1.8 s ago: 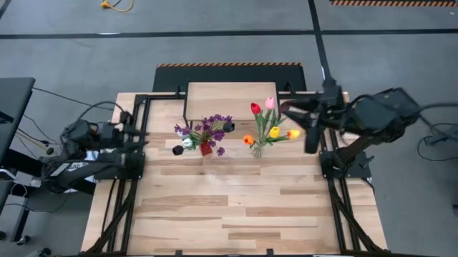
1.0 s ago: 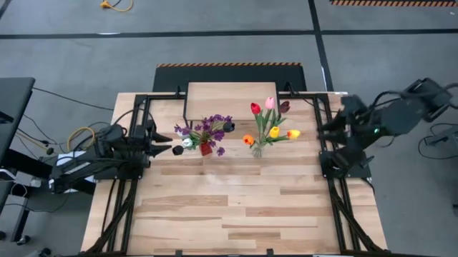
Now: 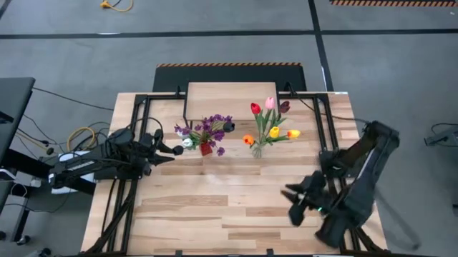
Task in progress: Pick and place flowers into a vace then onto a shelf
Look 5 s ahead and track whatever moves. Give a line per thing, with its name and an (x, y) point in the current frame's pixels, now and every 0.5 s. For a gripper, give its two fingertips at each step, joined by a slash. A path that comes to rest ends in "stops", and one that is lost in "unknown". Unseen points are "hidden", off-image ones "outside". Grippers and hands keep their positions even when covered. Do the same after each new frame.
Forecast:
robot's right gripper: (283, 189)/(287, 184) (255, 204)/(260, 200) (247, 195)/(252, 191) (247, 188)/(253, 185) (266, 184)/(271, 180) (266, 169)/(270, 165) (241, 190)/(243, 185) (241, 184)/(243, 178) (266, 172)/(268, 166) (268, 159)/(273, 148) (265, 156)/(271, 146)

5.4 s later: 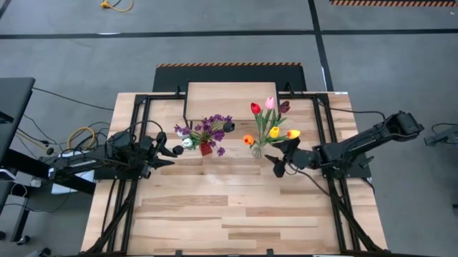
glass vase with colorful tulips: (268, 128) (268, 128) (268, 128) (268, 128) (266, 128) (264, 127) (269, 116) (281, 100) (275, 82) (271, 71) (267, 68)
robot's right gripper: (265, 155)/(271, 145) (261, 152)/(267, 142) (257, 152)/(264, 142) (256, 147)/(263, 138) (258, 144)/(263, 138) (253, 143)/(259, 136) (250, 141)/(256, 134) (262, 121)/(268, 115) (260, 100)/(266, 94) (257, 94)/(263, 88) (257, 89)/(263, 84)

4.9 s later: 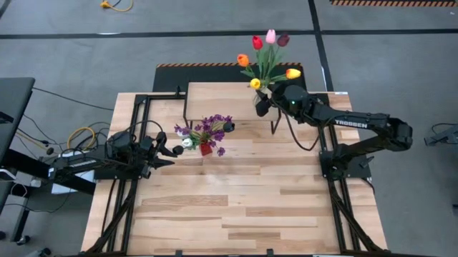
robot's left gripper: (177, 158)/(175, 163) (177, 158)/(175, 163) (177, 158)/(175, 163) (177, 158)/(175, 163) (177, 158)/(175, 163) (177, 158)/(175, 163) (177, 158)/(175, 163) (177, 159)/(174, 163) (178, 152)/(176, 156) (132, 144)/(124, 148) (97, 146)/(87, 151)
robot's right gripper: (256, 90)/(263, 84) (255, 93)/(264, 86) (257, 95)/(265, 86) (264, 101)/(272, 91) (271, 133)/(277, 123) (269, 169)/(273, 158) (261, 174)/(265, 163) (253, 174)/(257, 163) stops

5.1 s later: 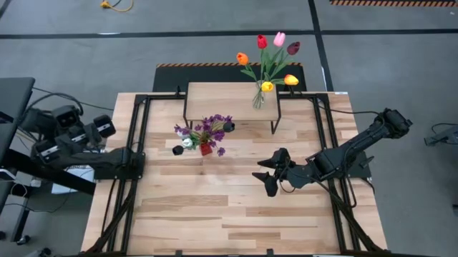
robot's left gripper: (95, 145)/(85, 150) (89, 117)/(80, 124) (113, 111)/(106, 119) (90, 120)/(90, 126) (138, 75)/(139, 79) (116, 130)/(111, 137) (139, 178)/(135, 185) (154, 174)/(154, 180) (181, 191)/(180, 196) (186, 179)/(187, 183) (193, 176)/(194, 180)

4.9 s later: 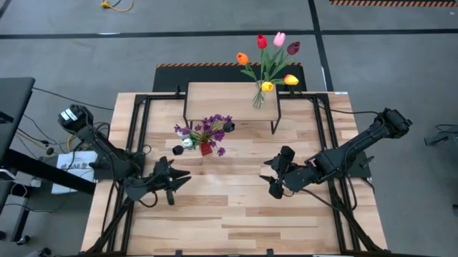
robot's left gripper: (191, 174)/(192, 178) (193, 168)/(196, 177) (184, 155)/(188, 161) (184, 149)/(190, 156) (193, 155)/(198, 162) (197, 153)/(202, 160) (200, 149)/(205, 155) (200, 144)/(206, 151) (202, 142)/(207, 149) (206, 137)/(210, 144) (209, 135)/(214, 142)

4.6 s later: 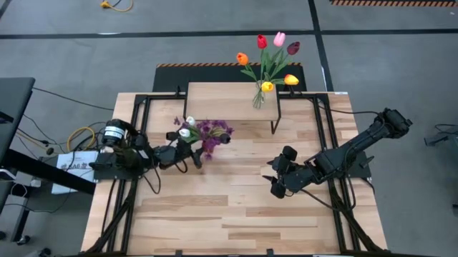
red vase with purple flowers: (204, 136) (206, 136) (206, 136) (202, 137) (193, 136) (190, 112) (191, 84) (197, 74) (199, 74) stops
robot's left gripper: (206, 137)/(211, 144) (210, 135)/(215, 142) (211, 136)/(214, 141) (211, 136)/(214, 141) (209, 137)/(212, 142) (197, 114)/(201, 119) (197, 87)/(201, 91) (204, 81)/(208, 84) (202, 82)/(206, 86) (202, 82)/(207, 87) (202, 83)/(209, 91)
robot's right gripper: (263, 176)/(267, 164) (263, 176)/(267, 164) (263, 176)/(267, 164) (263, 176)/(267, 164) (263, 176)/(267, 164) (263, 176)/(267, 164) (260, 172)/(264, 160) (256, 159)/(262, 149) stops

